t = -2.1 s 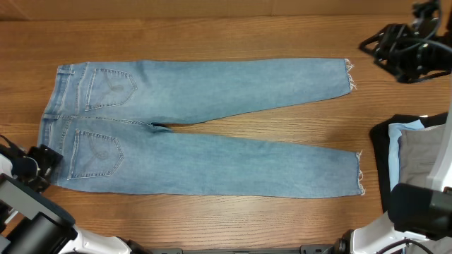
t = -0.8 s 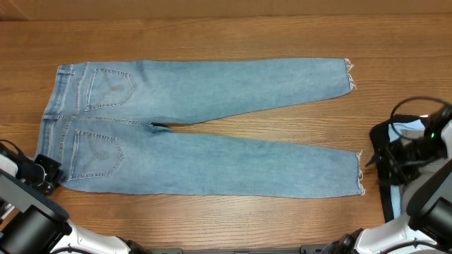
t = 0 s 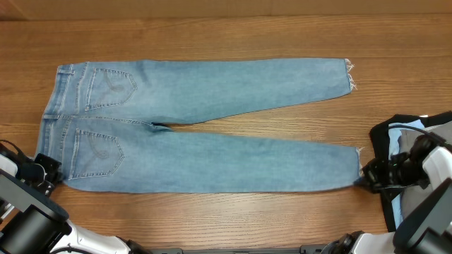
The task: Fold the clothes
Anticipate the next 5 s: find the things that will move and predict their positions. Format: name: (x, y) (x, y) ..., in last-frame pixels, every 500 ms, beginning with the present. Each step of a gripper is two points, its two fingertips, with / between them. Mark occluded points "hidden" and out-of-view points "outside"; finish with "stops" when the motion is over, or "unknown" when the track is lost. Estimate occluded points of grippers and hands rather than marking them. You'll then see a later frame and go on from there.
light blue jeans: (179, 128) (181, 122) (184, 127) (187, 136) (178, 131) (177, 131) (180, 130) (188, 130) (189, 130) (189, 128) (187, 126)
robot's left gripper: (63, 178)/(64, 178) (59, 169)/(60, 169) (47, 177)/(47, 177) (17, 171)/(17, 171) (48, 160)/(48, 160) (24, 175)/(25, 175) (41, 174)/(41, 173) (52, 159)/(52, 158) (70, 150)/(71, 149) (69, 143)/(71, 142) (61, 131)/(65, 128)
robot's right gripper: (356, 183)/(356, 183) (364, 168)/(364, 168) (396, 145)/(396, 145) (400, 104)/(400, 104) (338, 82)/(338, 82) (380, 81)/(380, 81) (374, 83)/(374, 83) (369, 74)/(369, 74) (333, 55)/(333, 55) (330, 46)/(330, 46) (331, 42)/(331, 42)

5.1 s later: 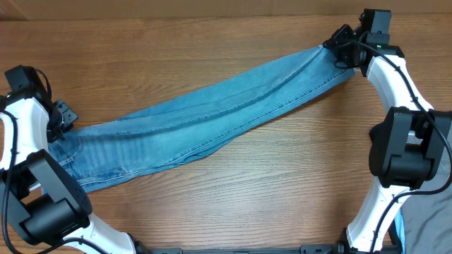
light blue jeans: (186, 126) (182, 123) (178, 121) (178, 121) (181, 127) (183, 131) (183, 131) (183, 131) (185, 131) (203, 128) (216, 126)
robot's left gripper: (61, 131)/(64, 129) (56, 131)/(56, 131) (53, 147)/(71, 133) (83, 150)/(99, 138) (104, 158)/(120, 147) (122, 156)/(134, 149) (86, 164)/(99, 152) (118, 152)/(135, 143) (120, 153)/(137, 144) (109, 138)/(125, 128) (75, 95)/(98, 86)
robot's right gripper: (331, 42)/(331, 42) (328, 36)/(328, 36) (336, 64)/(351, 83) (322, 71)/(334, 80) (346, 97)/(359, 109) (293, 97)/(310, 104) (293, 95)/(314, 102) (349, 90)/(367, 104) (333, 100)/(334, 101) (386, 82)/(386, 82) (258, 84)/(258, 84)

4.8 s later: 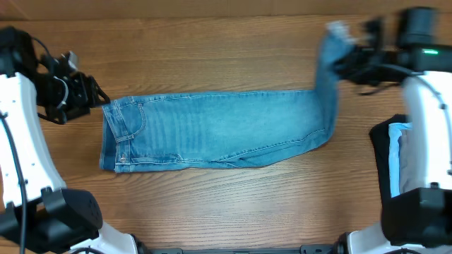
light blue jeans: (226, 124) (202, 129) (187, 131) (187, 131) (187, 131) (191, 131) (196, 135) (185, 125) (189, 122) (194, 123) (193, 123)
robot's left gripper: (90, 109)/(109, 99) (67, 92)/(93, 83) (67, 92)/(95, 83) (78, 119)/(109, 102) (97, 141)/(116, 125) (117, 128)/(127, 123) (121, 126)/(122, 125) (136, 82)/(136, 82) (205, 108)/(210, 107) (190, 100)/(207, 95) (151, 114)/(170, 111)
robot's right gripper: (319, 70)/(319, 70) (188, 107)/(188, 107) (150, 138)/(176, 130) (241, 123)/(265, 124) (241, 123)/(271, 119) (240, 120)/(270, 117) (241, 121)/(271, 118) (243, 120)/(273, 117) (272, 107)/(304, 111) (261, 110)/(293, 112) (227, 102)/(242, 105)

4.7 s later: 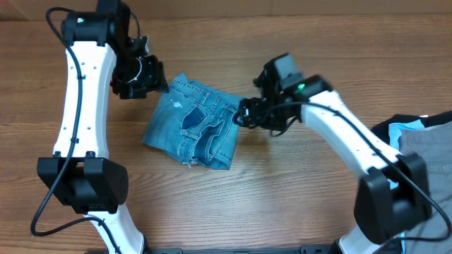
light blue jeans: (194, 123) (193, 122) (193, 122) (211, 116) (222, 111) (233, 107) (244, 107) (253, 105) (262, 102) (270, 99) (278, 103)
robot's left gripper: (148, 96)/(169, 91) (153, 127)/(172, 124) (154, 134)/(172, 131) (151, 132)/(171, 130) (155, 149)/(172, 147) (177, 132)/(192, 129) (203, 125)/(218, 126) (203, 126)/(219, 128) (204, 126)/(218, 128) (202, 127)/(215, 129) (219, 117)/(236, 118)
robot's right gripper: (235, 120)/(259, 123) (228, 106)/(243, 110) (226, 112)/(226, 112) (249, 86)/(249, 86) (279, 95)/(292, 100) (245, 124)/(256, 126) (271, 135)/(277, 137) (258, 112)/(269, 114) (266, 93)/(266, 94) (295, 104)/(300, 105) (303, 113)/(319, 118)

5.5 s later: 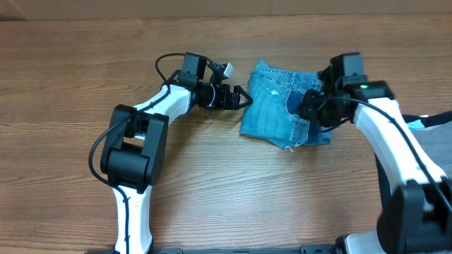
light blue jeans: (286, 107) (285, 112) (213, 97) (99, 81) (86, 98) (81, 100) (76, 102) stops
robot's left gripper: (236, 101)/(253, 100) (255, 107)/(267, 107) (205, 89)/(206, 89) (73, 108)/(73, 107) (68, 146)/(74, 132) (107, 89)/(107, 89) (123, 96)/(124, 96) (93, 60)/(107, 60) (27, 77)/(95, 79) outside/(81, 171) outside/(82, 170)
robot's right gripper: (296, 111)/(306, 115) (289, 123)/(298, 126) (299, 127)/(307, 129) (304, 115)/(313, 118) (304, 114)/(313, 116) (303, 108)/(312, 111) (303, 105)/(312, 108) (303, 112)/(315, 116) (328, 118)/(367, 112) (329, 153)/(368, 146) (328, 156)/(367, 150)

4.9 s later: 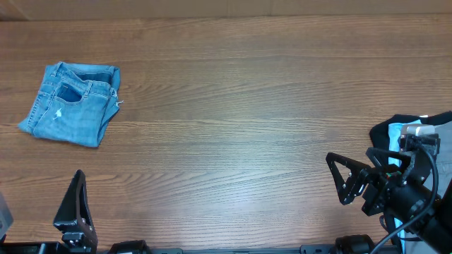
robot's left gripper: outside/(82, 170) outside/(82, 170) (1, 171)/(83, 170) (1, 171)/(83, 170) (1, 171)/(83, 170) (6, 105)/(85, 106) (101, 122)/(151, 132) (117, 142)/(161, 150) (131, 147)/(169, 152) stops
robot's right gripper: (328, 156)/(367, 150) (347, 143)/(395, 130) (320, 149)/(357, 142) (315, 148)/(350, 140) stops

